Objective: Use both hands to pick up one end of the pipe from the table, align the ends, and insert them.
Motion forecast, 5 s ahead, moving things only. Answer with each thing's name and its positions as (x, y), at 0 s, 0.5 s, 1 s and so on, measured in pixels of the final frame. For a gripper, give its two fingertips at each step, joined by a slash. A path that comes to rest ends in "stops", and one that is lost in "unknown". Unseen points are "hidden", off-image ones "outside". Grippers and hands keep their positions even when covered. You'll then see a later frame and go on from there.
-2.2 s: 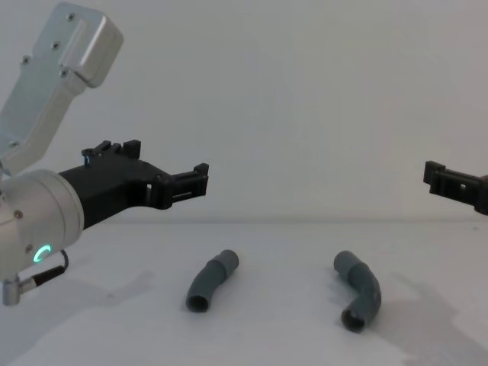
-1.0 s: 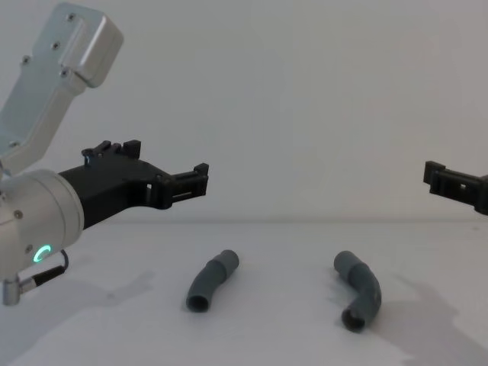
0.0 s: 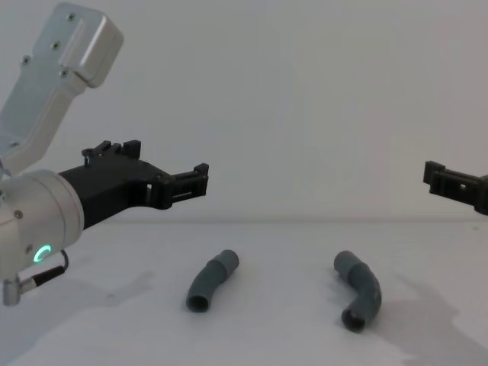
robot's left gripper: (140, 147)/(203, 173) (142, 157)/(204, 180) (139, 192)/(201, 209) (161, 226)/(218, 245) (170, 244)/(224, 265) (169, 256)/(223, 278) (172, 260)/(225, 282) (168, 260)/(221, 283) (163, 261)/(217, 283) (163, 262)/(216, 283) (165, 265)/(216, 285)
robot's right gripper: (429, 166)/outside (413, 175)/(479, 164) (391, 198)/(454, 188) (381, 217)/(442, 210) (372, 229)/(432, 224) (359, 246)/(418, 240) (347, 264)/(406, 255) (333, 273)/(392, 261) (324, 278)/(382, 265) stops

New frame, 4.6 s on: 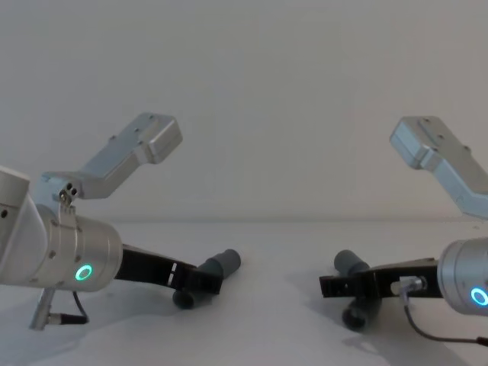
gray hose with white connector: (206, 278) (204, 277) (195, 272) (195, 271) (194, 271) (194, 271) (194, 271) (205, 258) (229, 228) (251, 199) (267, 179)
curved gray hose: (362, 290) (362, 290) (362, 290) (362, 290) (362, 290) (359, 290) (358, 290) (365, 275) (380, 241) (396, 213) (409, 201)
robot's left gripper: (163, 263)/(217, 284) (167, 266)/(214, 285) (179, 271)/(202, 280) (181, 272)/(198, 279) (182, 272)/(198, 279) (182, 272)/(198, 279) (181, 272)/(198, 279) (190, 260)/(206, 269) (212, 230)/(225, 242) (236, 197)/(246, 213) (257, 167)/(263, 186)
robot's right gripper: (322, 281)/(380, 268) (322, 281)/(379, 267) (322, 280)/(379, 266) (321, 280)/(379, 266) (323, 280)/(377, 267) (336, 277)/(364, 270) (346, 274)/(357, 272) (352, 261)/(362, 258) (362, 225)/(371, 219) (374, 199)/(381, 191) (389, 189)/(394, 179)

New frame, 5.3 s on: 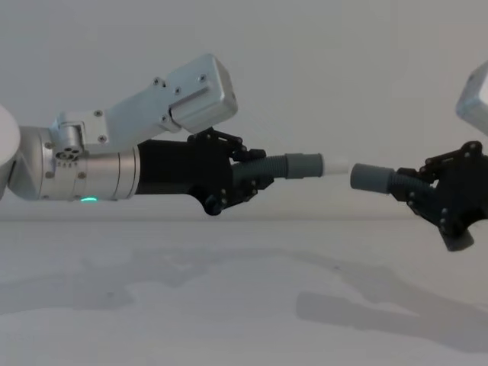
curved gray hose: (416, 195) (426, 194) (435, 194) (441, 192) (436, 186) (430, 181) (424, 178) (419, 176) (417, 177) (415, 181) (415, 182)
robot's right gripper: (392, 187)/(397, 176) (399, 165)/(405, 155) (414, 173)/(418, 162) (420, 184)/(424, 173) (417, 174)/(420, 164) (409, 173)/(413, 162) (401, 168)/(405, 157) (396, 167)/(400, 156) (391, 168)/(395, 157) (390, 173)/(394, 162) (391, 174)/(395, 164)

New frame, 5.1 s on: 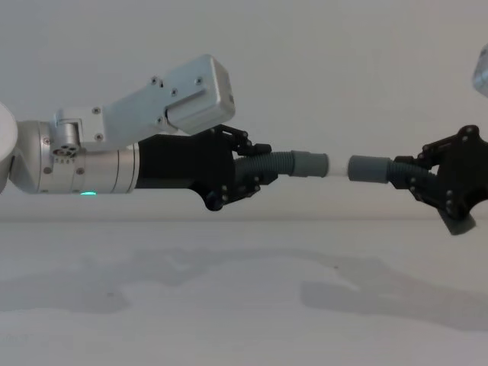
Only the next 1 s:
curved gray hose: (415, 182) (410, 179) (406, 176)
robot's right gripper: (391, 174)/(394, 163) (385, 171)/(389, 161) (381, 167)/(385, 157)

